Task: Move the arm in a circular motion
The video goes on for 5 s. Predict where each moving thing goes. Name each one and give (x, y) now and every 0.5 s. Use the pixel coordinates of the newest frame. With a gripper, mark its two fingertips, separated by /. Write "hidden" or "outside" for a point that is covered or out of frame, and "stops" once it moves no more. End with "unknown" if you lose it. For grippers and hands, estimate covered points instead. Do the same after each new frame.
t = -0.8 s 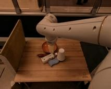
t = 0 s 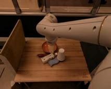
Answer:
robot's right gripper: (52, 52)/(55, 39) (52, 52)/(55, 39) (52, 52)/(55, 39) (55, 43)/(58, 31) (57, 35)/(61, 24) (60, 35)/(64, 23) (58, 39)/(63, 29) (46, 43)/(48, 34) (44, 44)/(44, 33) (59, 39)/(61, 27) (59, 36)/(61, 25)

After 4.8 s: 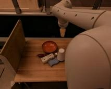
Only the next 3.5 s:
robot's right gripper: (62, 36)/(65, 24) (53, 38)/(54, 27) (46, 43)/(46, 32) (52, 45)/(51, 33) (64, 40)/(65, 27) (60, 36)/(61, 25) (49, 39)/(49, 29) (44, 46)/(42, 35)

